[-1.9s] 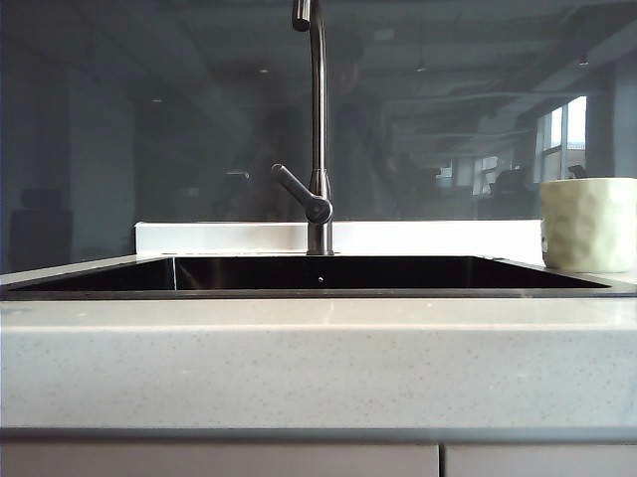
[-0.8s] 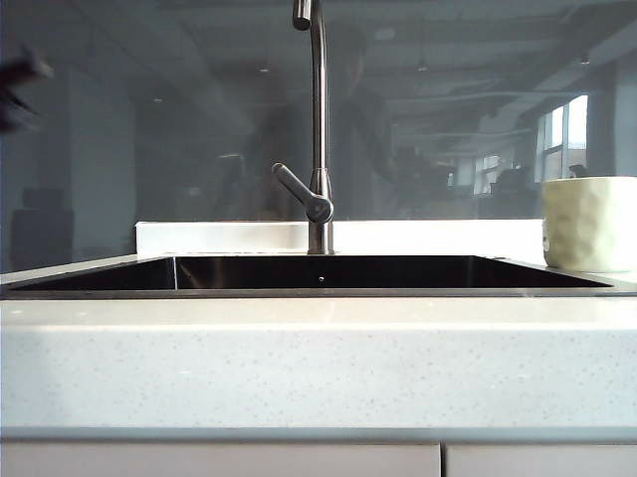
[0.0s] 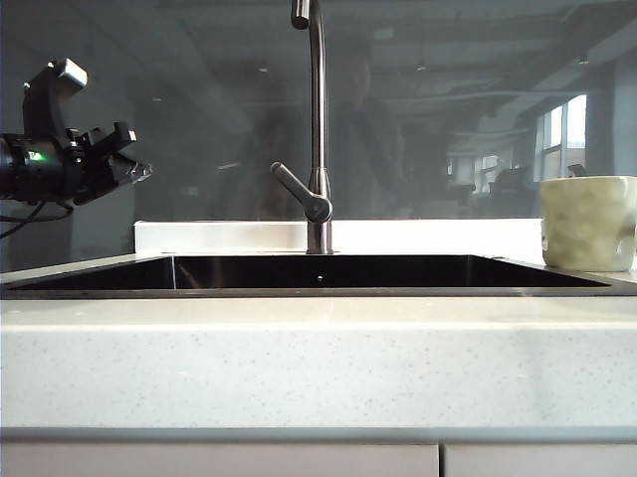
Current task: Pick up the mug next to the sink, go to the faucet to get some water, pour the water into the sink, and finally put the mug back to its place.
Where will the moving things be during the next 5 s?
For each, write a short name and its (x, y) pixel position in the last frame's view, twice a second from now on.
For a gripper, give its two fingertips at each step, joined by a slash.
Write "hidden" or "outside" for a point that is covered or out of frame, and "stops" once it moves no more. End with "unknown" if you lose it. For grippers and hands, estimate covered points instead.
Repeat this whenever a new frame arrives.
pale yellow mug: (592, 225) (592, 225) (592, 225) (593, 225) (593, 225) (590, 224) (458, 124) (356, 83) (302, 67) (299, 55) (299, 57)
robot's left gripper: (150, 170)/(154, 169) (150, 169)/(154, 168) (150, 169)/(154, 168) (150, 169)/(154, 168) (151, 169)/(154, 168) (153, 169)/(156, 168) (197, 170)/(199, 169) (259, 184)/(272, 177) (279, 167)/(291, 161) (297, 168)/(302, 159) (286, 166)/(296, 162)
robot's right gripper: outside outside outside outside outside outside (532, 100)/(536, 101) (390, 93)/(393, 94) (346, 58)/(349, 59) (350, 55)/(353, 55) (351, 55)/(354, 55)

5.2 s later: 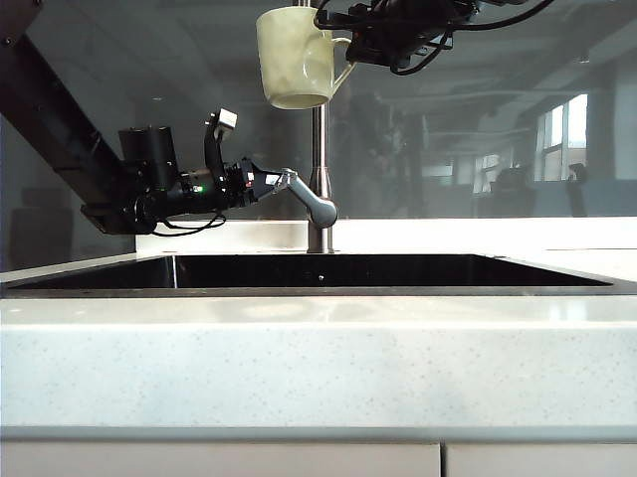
pale yellow mug: (299, 58) (300, 60) (305, 69) (347, 106) (383, 125) (406, 127) (409, 120) (406, 126) (436, 169) (535, 181) (601, 197)
robot's left gripper: (285, 177)/(296, 173) (285, 178)/(296, 176) (267, 162)/(285, 162) (268, 159)/(277, 155) (261, 156)/(262, 149) (259, 159)/(258, 150) (259, 159)/(258, 150) (260, 159)/(258, 150) (261, 156)/(259, 147) stops
robot's right gripper: (351, 55)/(354, 56) (351, 55)/(354, 56) (353, 60)/(356, 60) (385, 76)/(388, 75) (391, 81)/(393, 78) (379, 75)/(378, 71) (379, 66)/(378, 62) (402, 69)/(402, 66) (461, 139)/(464, 138) (610, 167)/(615, 166) outside

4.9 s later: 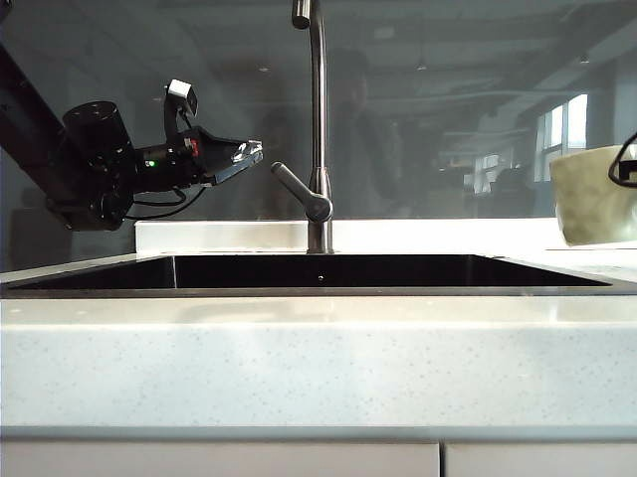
pale yellow mug: (602, 195) (598, 203) (593, 212) (590, 220) (595, 225) stops
robot's left gripper: (260, 154)/(259, 145) (262, 153)/(261, 145) (261, 153)/(261, 145) (262, 153)/(262, 144) (262, 153)/(262, 144) (262, 153)/(261, 144) (253, 128)/(253, 126) outside outside outside outside

